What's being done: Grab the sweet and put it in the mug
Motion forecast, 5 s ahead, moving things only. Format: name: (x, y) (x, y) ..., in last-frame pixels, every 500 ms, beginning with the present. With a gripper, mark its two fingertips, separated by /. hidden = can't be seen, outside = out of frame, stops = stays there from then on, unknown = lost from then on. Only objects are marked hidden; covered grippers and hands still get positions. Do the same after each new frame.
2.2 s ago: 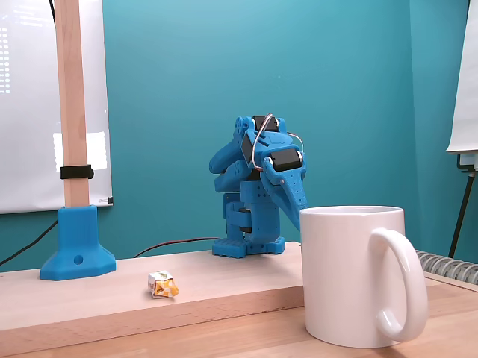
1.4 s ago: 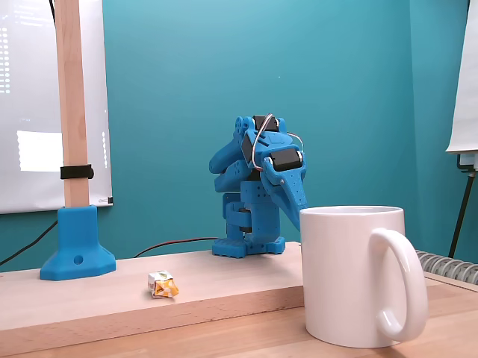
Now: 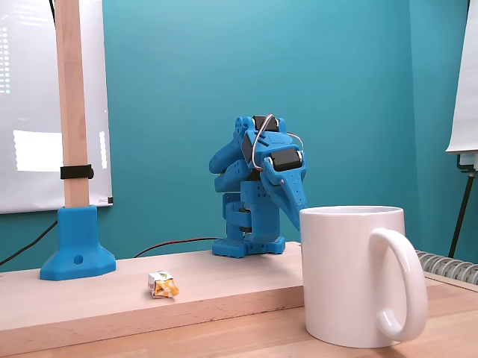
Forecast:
gripper: (308, 231)/(309, 229) (308, 231)/(309, 229) (298, 242)/(298, 241) (295, 243)/(295, 241) (298, 205)/(298, 202) (238, 153)/(236, 150) (206, 201)/(202, 200) (202, 215)/(189, 214) (194, 222)/(166, 222) (182, 233)/(154, 234) (171, 249)/(142, 253)

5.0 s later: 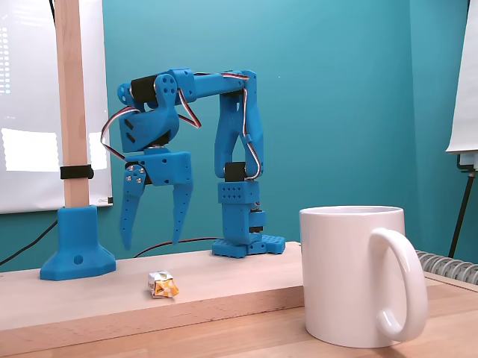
orange and white wrapped sweet: (163, 284) (163, 284) (163, 284) (163, 284) (163, 284) (163, 284) (163, 284) (169, 284) (214, 241) (258, 198) (335, 170)
gripper: (171, 249)/(142, 253) (188, 250)/(157, 255) (181, 257)/(150, 262) (178, 268)/(147, 275) (172, 277)/(140, 285) (175, 284)/(143, 293) (188, 287)/(157, 297) (189, 287)/(168, 293) (189, 285)/(182, 287) (213, 223)/(205, 223) (373, 173)/(372, 171)

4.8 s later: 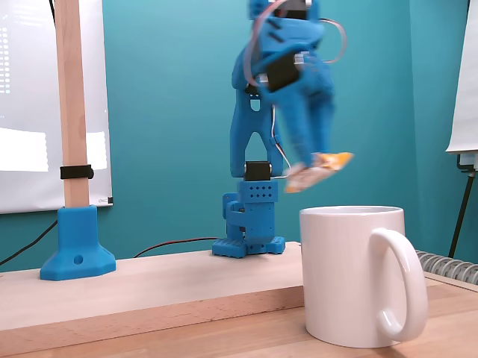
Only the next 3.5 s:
orange and white wrapped sweet: (317, 171) (361, 168) (349, 183) hidden hidden hidden hidden hidden
gripper: (326, 176)/(323, 173) (372, 172)/(372, 169) (359, 186)/(358, 184) (356, 188)/(350, 179) (349, 128)/(349, 127) (315, 179)/(315, 179) (283, 230)/(283, 230) (276, 231)/(276, 230)

